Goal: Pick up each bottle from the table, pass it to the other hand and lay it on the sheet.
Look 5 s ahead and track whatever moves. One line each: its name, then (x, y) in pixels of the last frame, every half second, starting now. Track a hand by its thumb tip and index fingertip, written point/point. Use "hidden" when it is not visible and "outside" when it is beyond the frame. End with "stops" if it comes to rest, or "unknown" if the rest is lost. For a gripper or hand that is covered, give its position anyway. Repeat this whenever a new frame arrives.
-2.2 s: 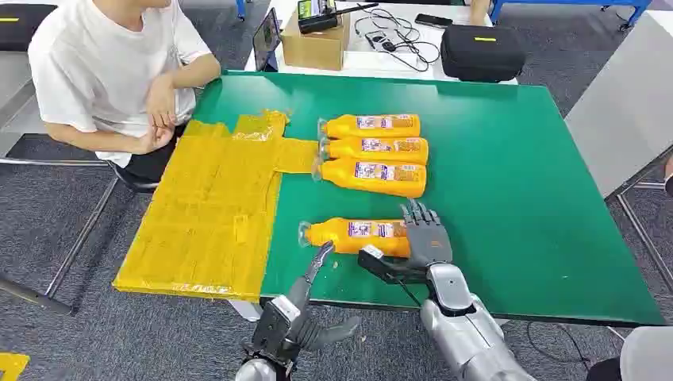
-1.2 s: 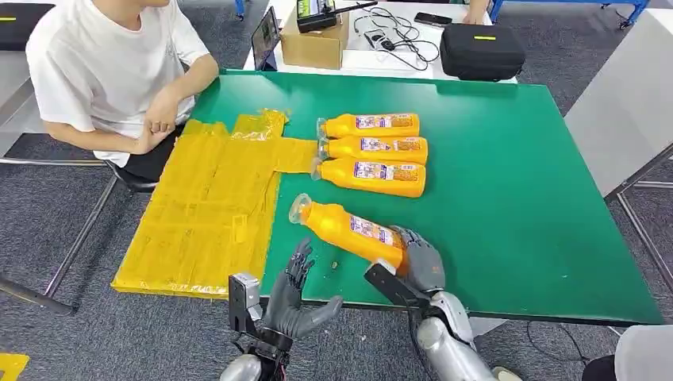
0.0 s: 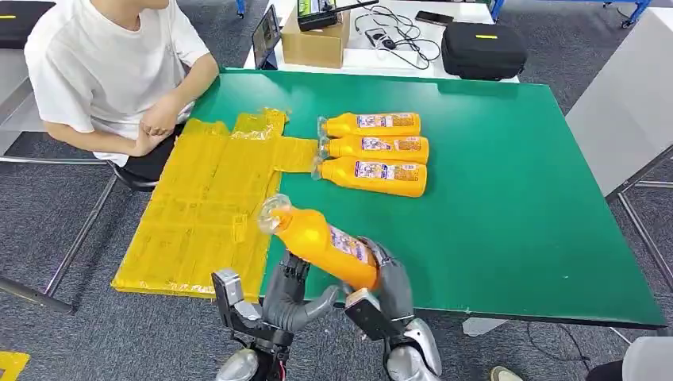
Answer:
orange detergent bottle: (324, 245) (310, 254) (309, 264) (299, 253) (277, 227) (249, 196) (230, 201) (221, 211) (226, 215) (233, 215) (233, 215)
orange detergent bottle: (372, 177) (372, 177) (372, 177) (372, 177) (372, 177) (372, 177) (372, 177) (375, 180) (384, 204) (383, 249) (383, 249)
white handheld device: hidden hidden hidden hidden hidden (608, 269) (613, 270) (635, 264) (660, 237) hidden hidden
left robot hand: (336, 289)/(303, 234) (335, 280)/(301, 220) (337, 284)/(297, 226) (326, 272)/(283, 224) (300, 245)/(264, 204) (267, 219)/(250, 172) (260, 216)/(242, 177) (257, 219)/(237, 187) (267, 217)/(256, 179) (280, 204)/(255, 152) (266, 179)/(219, 125)
right robot hand: (348, 289)/(360, 238) (341, 298)/(342, 244) (336, 310)/(331, 242) (331, 317)/(336, 243) (333, 314)/(353, 242) (364, 291)/(383, 220) (358, 288)/(372, 218) (347, 289)/(358, 219) (343, 287)/(350, 219) (336, 291)/(349, 223) (304, 313)/(315, 244)
human hand (white T-shirt) on the left: (151, 125)/(168, 132) (150, 126)/(167, 134) (148, 126)/(166, 135) (146, 125)/(165, 135) (145, 125)/(164, 136) (145, 119)/(159, 133) (232, 125)/(247, 132) (325, 145)/(347, 142) (346, 195)/(382, 190) (344, 212)/(384, 206) (221, 192)/(233, 205)
human hand (white T-shirt) on the right: (141, 122)/(149, 135) (142, 124)/(150, 136) (142, 124)/(150, 136) (143, 124)/(150, 136) (145, 124)/(151, 137) (148, 125)/(154, 138) (155, 132)/(159, 146) (161, 138)/(163, 153) stops
bystander's human hand: outside outside outside outside outside (627, 225)/(557, 230) (624, 222)/(561, 238) (644, 217)/(583, 237) (669, 213)/(614, 215) outside outside

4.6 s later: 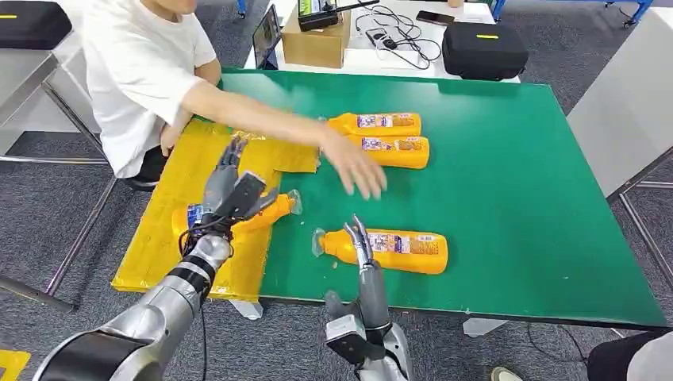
orange detergent bottle: (233, 215) (233, 215) (219, 144) (219, 141) stops
orange detergent bottle: (383, 249) (383, 249) (383, 249) (380, 242) (377, 235) (367, 227) (373, 213) (424, 186) (377, 209) (331, 233) (300, 249)
left robot hand: (277, 192)/(243, 137) (263, 176)/(213, 122) (251, 200)/(192, 147) (265, 204)/(209, 146) (279, 209)/(226, 145) (287, 208)/(234, 146) (291, 208)/(240, 151) (294, 219)/(251, 172) (317, 250)/(269, 197) (340, 282)/(287, 222) (342, 284)/(299, 215)
right robot hand: (330, 294)/(346, 224) (298, 318)/(307, 248) (397, 273)/(410, 216) (395, 264)/(407, 211) (392, 254)/(403, 206) (386, 256)/(395, 207) (388, 252)/(402, 205) (411, 230)/(453, 192) (376, 252)/(407, 207) (342, 275)/(361, 222) (323, 296)/(333, 235)
human hand (white T-shirt) on the left: (349, 185)/(385, 185) (189, 194)/(196, 211) (193, 128)/(200, 148) (178, 140)/(183, 157) (163, 152)/(166, 165) (159, 161)/(162, 171) stops

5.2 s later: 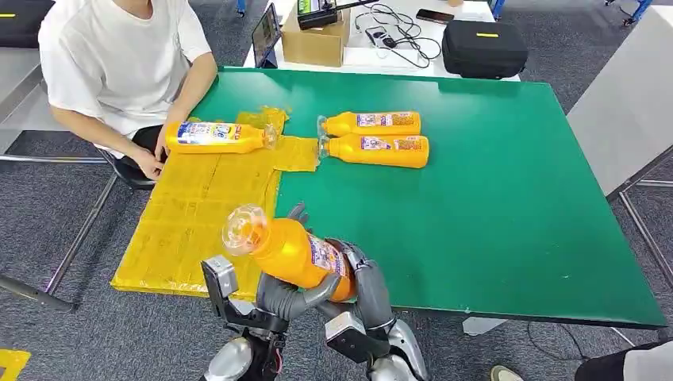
orange detergent bottle: (292, 254) (292, 253) (291, 253) (284, 233) (277, 212) (277, 208) (267, 197) (255, 203) (244, 213) (245, 211) (250, 212)
orange detergent bottle: (375, 150) (375, 150) (375, 150) (375, 150) (375, 150) (375, 150) (376, 154) (392, 176) (403, 224) (392, 247) (388, 248)
white handheld device: hidden hidden hidden hidden hidden (639, 310) (617, 302) (588, 306) (599, 312) (612, 309) hidden
left robot hand: (336, 277)/(302, 204) (333, 270)/(303, 202) (320, 277)/(282, 219) (312, 252)/(271, 208) (303, 228)/(260, 198) (303, 222)/(258, 196) (290, 216)/(270, 175) (278, 217)/(264, 179) (269, 220)/(255, 189) (268, 219)/(250, 183) (278, 211)/(261, 175)
right robot hand: (320, 303)/(327, 240) (318, 303)/(324, 238) (307, 313)/(316, 226) (318, 305)/(325, 232) (328, 298)/(335, 237) (331, 297)/(336, 240) (326, 288)/(331, 232) (322, 280)/(324, 229) (324, 276)/(327, 226) (333, 268)/(337, 221) (334, 267)/(339, 223)
human hand (white T-shirt) on the left: (160, 164)/(162, 175) (160, 164)/(162, 175) (162, 162)/(162, 174) (242, 146)/(253, 147) (323, 130)/(344, 121) (348, 136)/(374, 131) (354, 145)/(380, 141) (368, 167)/(402, 159) (377, 213)/(417, 205) (348, 179)/(380, 169) (299, 115)/(315, 110)
human hand (white T-shirt) on the right: (158, 150)/(163, 161) (158, 150)/(163, 161) (159, 149)/(163, 160) (159, 148)/(163, 158) (160, 146)/(162, 156) (160, 145)/(162, 157) (159, 145)/(161, 157) (159, 145)/(161, 157) (158, 145)/(160, 155) (158, 145)/(160, 155) (161, 140)/(166, 147)
bystander's human hand: outside outside outside outside outside (665, 266)/(589, 284) (639, 254)/(565, 276) (609, 261)/(539, 280) (634, 262)/(552, 286) (658, 232)/(591, 245) (667, 192)/(631, 189)

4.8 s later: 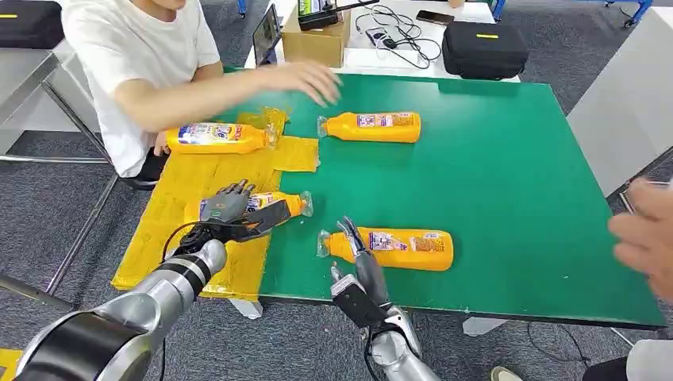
orange detergent bottle: (246, 211) (257, 213) (252, 206) (215, 171) (209, 160) stops
orange detergent bottle: (388, 248) (388, 248) (388, 248) (388, 248) (388, 248) (386, 245) (383, 241) (379, 235) (378, 228) (381, 224) (401, 204)
left robot hand: (269, 219)/(251, 183) (290, 199)/(276, 162) (303, 178)/(291, 139) (275, 188)/(246, 140) (268, 211)/(217, 152) (286, 211)/(228, 144) (302, 206)/(248, 134) (312, 207)/(262, 132) (318, 208)/(268, 141) (306, 211)/(251, 160) (292, 229)/(241, 183)
right robot hand: (334, 266)/(339, 222) (334, 269)/(339, 224) (331, 276)/(338, 226) (378, 280)/(391, 220) (425, 276)/(430, 219) (424, 270)/(425, 215) (413, 262)/(414, 209) (405, 256)/(404, 209) (404, 254)/(400, 213) (407, 257)/(406, 216) (409, 249)/(427, 207)
human hand (white T-shirt) on the left: (321, 93)/(341, 82) (267, 149)/(278, 153) (213, 186)/(217, 201) (179, 151)/(180, 165) (146, 119)/(154, 130) (139, 131)/(149, 143) (152, 157)/(158, 167) (158, 166)/(162, 174) stops
human hand (white T-shirt) on the right: (158, 145)/(160, 155) (165, 132)/(176, 135) (172, 122)/(191, 121) (175, 124)/(193, 123) (154, 109)/(159, 115) (142, 123)/(143, 136) (151, 139)/(154, 154) (159, 140)/(161, 154) stops

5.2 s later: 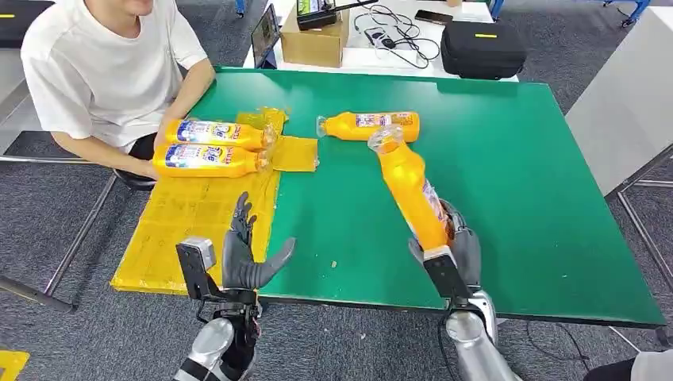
orange detergent bottle: (413, 190) (345, 225) (322, 247) (299, 269) (296, 258) (284, 212) (251, 190) (228, 204) (227, 204) (231, 201) (236, 198)
orange detergent bottle: (370, 126) (370, 126) (370, 126) (370, 126) (370, 126) (370, 126) (371, 126) (373, 127) (372, 159) (371, 198) (370, 238)
white handheld device: hidden hidden hidden hidden hidden hidden (641, 265) (627, 272) hidden hidden hidden
left robot hand: (292, 240)/(246, 194) (332, 284)/(303, 220) (326, 287)/(293, 231) (320, 290)/(284, 242) (320, 276)/(279, 232) (303, 232)/(267, 191) (272, 207)/(255, 165) (254, 214)/(237, 179) (254, 215)/(239, 179) (258, 214)/(246, 175) (263, 214)/(252, 170)
right robot hand: (411, 242)/(440, 201) (359, 278)/(379, 225) (339, 298)/(345, 237) (319, 318)/(312, 248) (310, 317)/(313, 248) (319, 308)/(323, 247) (327, 294)/(324, 239) (332, 286)/(327, 235) (333, 283)/(328, 233) stops
human hand (white T-shirt) on the left: (157, 166)/(161, 175) (156, 166)/(160, 175) (155, 166)/(159, 175) (155, 166)/(159, 175) (154, 165)/(158, 175) (163, 143)/(168, 154) (236, 84)/(247, 74) (335, 118)/(362, 110) (319, 107)/(343, 102) (273, 85)/(292, 83) (227, 63)/(240, 64)
bystander's human hand: outside outside outside outside outside outside (665, 222)/(593, 233) (645, 227)/(576, 241) outside outside outside

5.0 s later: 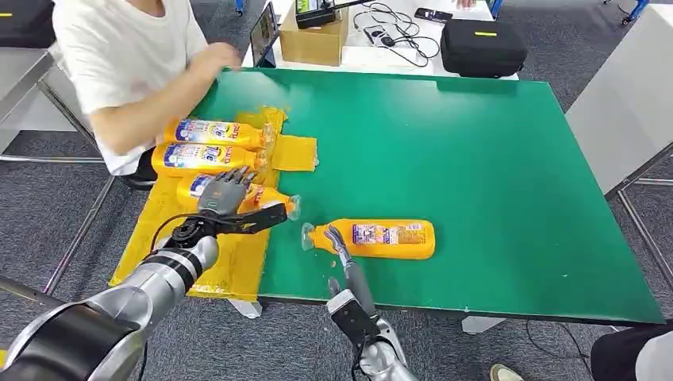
orange detergent bottle: (236, 198) (240, 198) (234, 198) (202, 186) stops
orange detergent bottle: (370, 238) (370, 238) (370, 238) (370, 238) (370, 238) (369, 234) (366, 227) (348, 214) (374, 195) (429, 172) (332, 213)
left robot hand: (263, 214)/(252, 170) (294, 190)/(275, 146) (293, 195)/(260, 131) (287, 202)/(246, 136) (281, 209)/(238, 144) (286, 205)/(243, 141) (296, 197)/(255, 132) (288, 209)/(247, 153) (285, 228)/(248, 177) (286, 252)/(253, 204) (336, 283)/(312, 223)
right robot hand: (332, 280)/(327, 232) (335, 282)/(333, 232) (339, 293)/(350, 233) (345, 301)/(359, 236) (382, 280)/(395, 221) (393, 262)/(406, 209) (386, 249)/(397, 199) (369, 251)/(381, 208) (377, 241)/(401, 209) (403, 221)/(446, 204) (341, 267)/(372, 220)
human hand (white T-shirt) on the left: (227, 63)/(240, 64) (159, 124)/(167, 140) (183, 178)/(188, 199) (150, 167)/(155, 186) (147, 157)/(152, 171) (149, 155)/(152, 166) (153, 158)/(156, 169) stops
human hand (white T-shirt) on the right: (158, 137)/(161, 149) (156, 136)/(159, 149) (154, 139)/(158, 151) (151, 141)/(155, 152) (142, 138)/(146, 152) (145, 138)/(148, 152) (155, 141)/(158, 154) stops

